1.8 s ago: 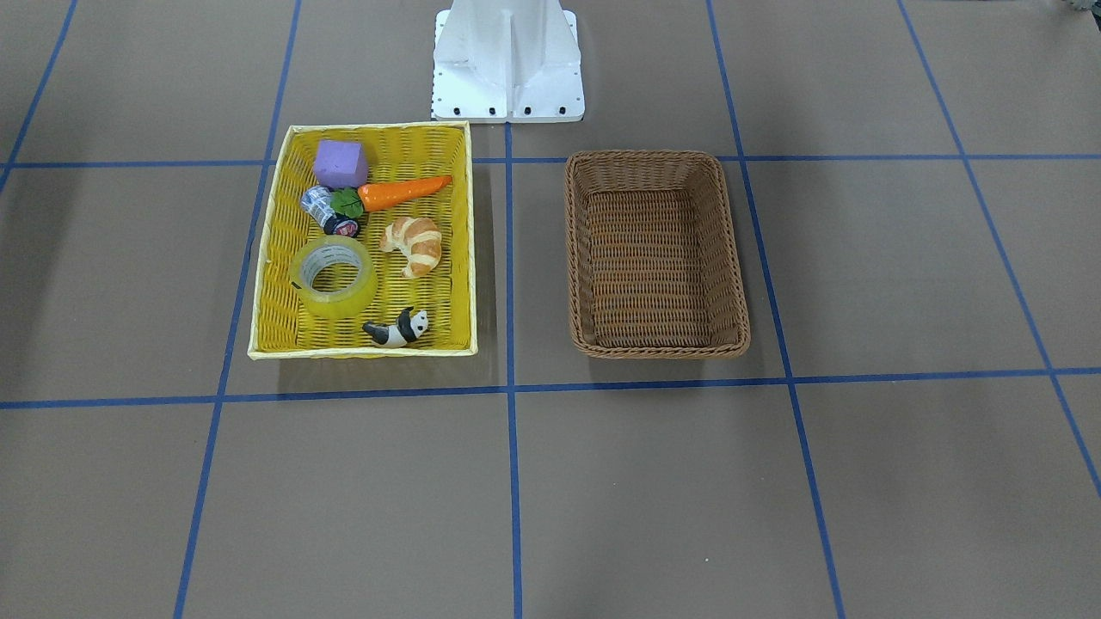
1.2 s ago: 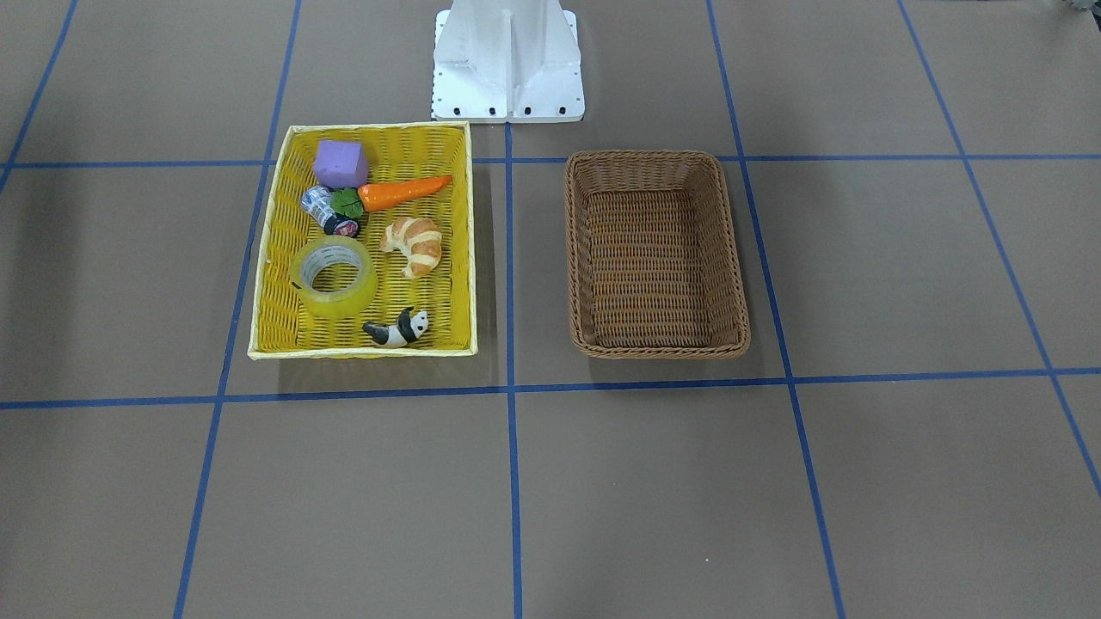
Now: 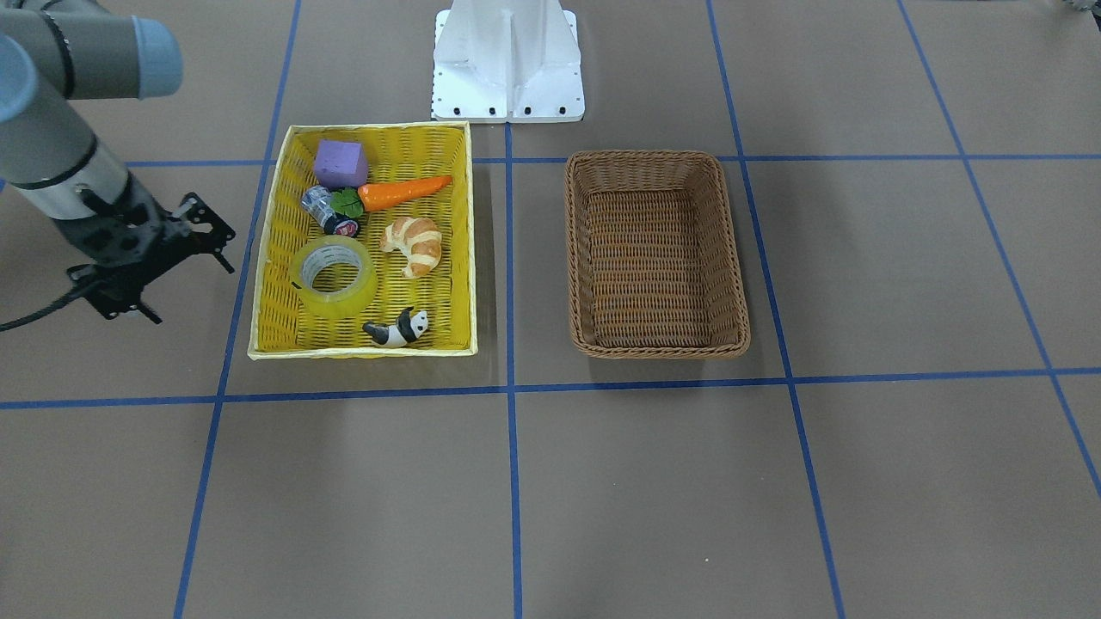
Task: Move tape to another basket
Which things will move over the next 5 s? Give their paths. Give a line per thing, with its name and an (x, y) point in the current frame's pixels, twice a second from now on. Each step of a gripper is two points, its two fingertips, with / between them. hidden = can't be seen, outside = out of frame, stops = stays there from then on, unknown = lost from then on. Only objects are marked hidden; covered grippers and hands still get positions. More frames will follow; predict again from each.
yellow tape roll: (334, 275) (335, 275) (337, 275) (317, 287) (278, 309) (342, 304) (447, 277) (553, 249) (582, 233) (601, 218) (620, 203)
robot's left gripper: outside outside outside outside outside outside (1057, 281)/(986, 230) (815, 254)/(762, 189) (705, 238)/(656, 170) (675, 232)/(628, 165) (645, 225)/(607, 169)
robot's right gripper: (249, 270)/(186, 315) (315, 268)/(264, 308) (325, 275)/(289, 305) (309, 299)/(298, 308) (246, 323)/(231, 334) (306, 316)/(289, 326) (444, 291)/(427, 299) (525, 260)/(509, 269) (562, 237)/(548, 246) (585, 220)/(571, 230) (590, 214)/(575, 225)

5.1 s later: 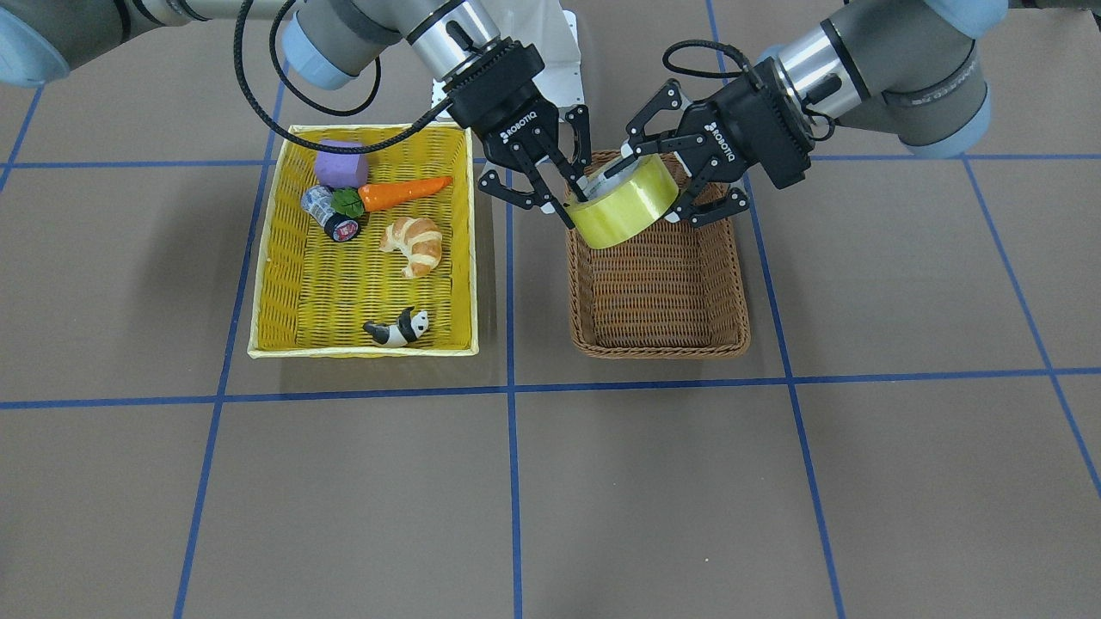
yellow tape roll: (623, 201) (626, 207) (640, 212) (637, 230) (632, 250) (637, 267) (651, 278) (666, 288) stops
robot's left gripper: (639, 222)/(606, 176) (638, 225)/(610, 189) (657, 232)/(630, 204) (674, 237)/(653, 222) (648, 258)/(629, 245) (652, 275)/(633, 263) (694, 293)/(661, 266) (829, 346)/(785, 315) (1064, 384)/(993, 360) outside outside
robot's right gripper: (590, 211)/(576, 222) (583, 155)/(532, 201) (458, 234)/(389, 274) (197, 369)/(113, 397) outside outside outside outside outside outside outside

